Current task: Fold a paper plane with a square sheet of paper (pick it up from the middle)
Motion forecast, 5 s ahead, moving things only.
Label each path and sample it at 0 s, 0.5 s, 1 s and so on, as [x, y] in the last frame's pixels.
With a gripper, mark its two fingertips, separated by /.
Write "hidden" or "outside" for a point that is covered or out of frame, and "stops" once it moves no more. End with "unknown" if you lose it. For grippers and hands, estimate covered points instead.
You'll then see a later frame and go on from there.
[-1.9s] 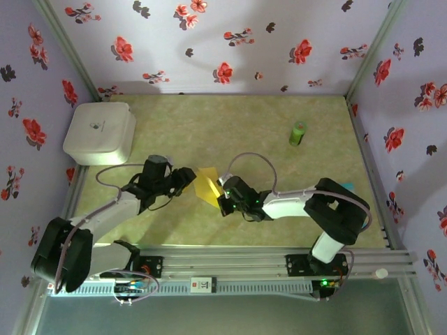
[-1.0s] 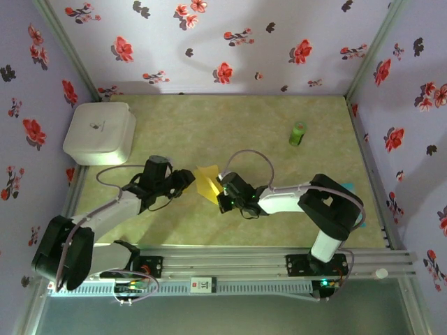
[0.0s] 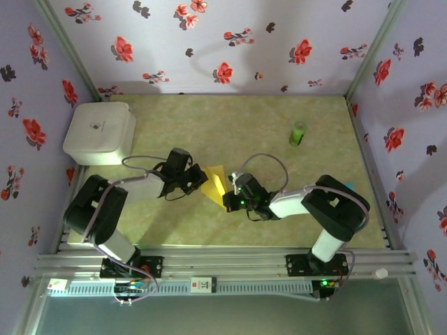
robot's left gripper: [207, 179]/[207, 179] [209, 187]/[209, 187] [206, 189]/[206, 189] [205, 190]/[205, 189] [203, 190]/[203, 190] [204, 187]/[204, 187] [213, 181]/[213, 181] stops

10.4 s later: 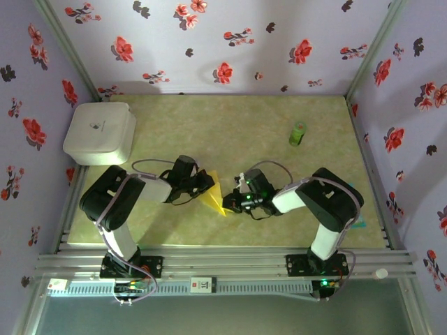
robot's right gripper: [221, 206]/[221, 206] [222, 209]/[223, 209] [223, 212]/[224, 212] [224, 213]/[224, 213] [225, 214]/[226, 215] [227, 208]/[229, 209] [215, 203]/[215, 203] [219, 210]/[219, 210] [223, 217]/[223, 217] [217, 201]/[218, 202] [214, 200]/[215, 200]

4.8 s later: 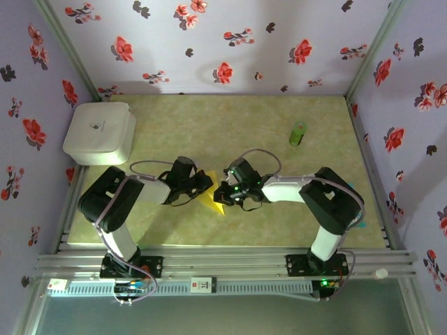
robot's left gripper: [212, 183]/[212, 183] [212, 183]/[212, 183] [210, 183]/[210, 182] [214, 189]/[214, 189] [213, 193]/[213, 193] [205, 185]/[205, 185] [196, 176]/[196, 175] [189, 172]/[189, 172] [200, 167]/[200, 167] [204, 182]/[204, 182] [204, 182]/[204, 182]

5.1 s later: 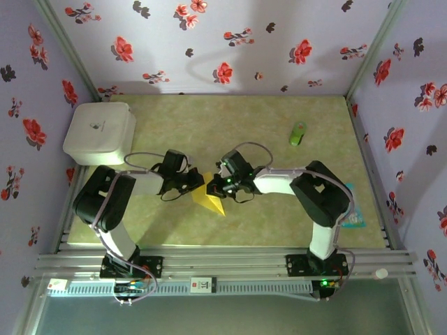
robot's left gripper: [204, 182]/[204, 182] [204, 183]/[204, 183] [203, 182]/[203, 182] [203, 183]/[203, 183] [203, 183]/[203, 183] [202, 183]/[202, 183] [202, 184]/[203, 183] [214, 182]/[214, 182] [203, 184]/[203, 183] [188, 175]/[189, 174] [199, 170]/[200, 170]
robot's right gripper: [207, 194]/[207, 194] [214, 205]/[214, 205] [218, 207]/[219, 207] [214, 206]/[214, 206] [227, 219]/[228, 219] [216, 198]/[216, 198] [216, 202]/[216, 202] stops

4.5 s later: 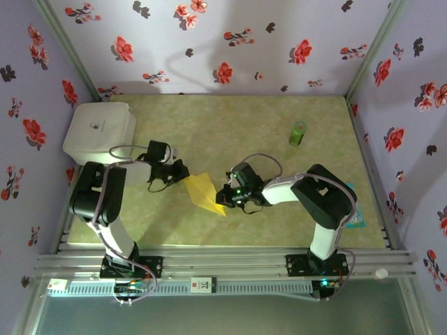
yellow folded paper: [203, 193] [203, 193] [204, 194] [206, 195] [206, 195] [206, 195] [206, 194] [205, 194] [211, 191] [225, 182] [240, 173]
robot's left gripper: [189, 175]/[189, 174] [197, 169]/[198, 168] [202, 185]/[203, 185] [201, 185]/[201, 185] [200, 185]/[201, 185] [201, 185]/[201, 185] [200, 185]/[201, 185] [200, 185]/[201, 184] [196, 176]/[202, 172] [186, 166]/[193, 164] [182, 171]/[190, 168]
robot's right gripper: [216, 202]/[216, 202] [216, 202]/[216, 202] [218, 203]/[218, 203] [226, 207]/[231, 210] [226, 213]/[231, 216] [224, 212]/[229, 215] [222, 207]/[226, 210] [223, 208]/[225, 209] [227, 205]/[228, 205] [237, 196]/[237, 196] [248, 192]/[248, 192]

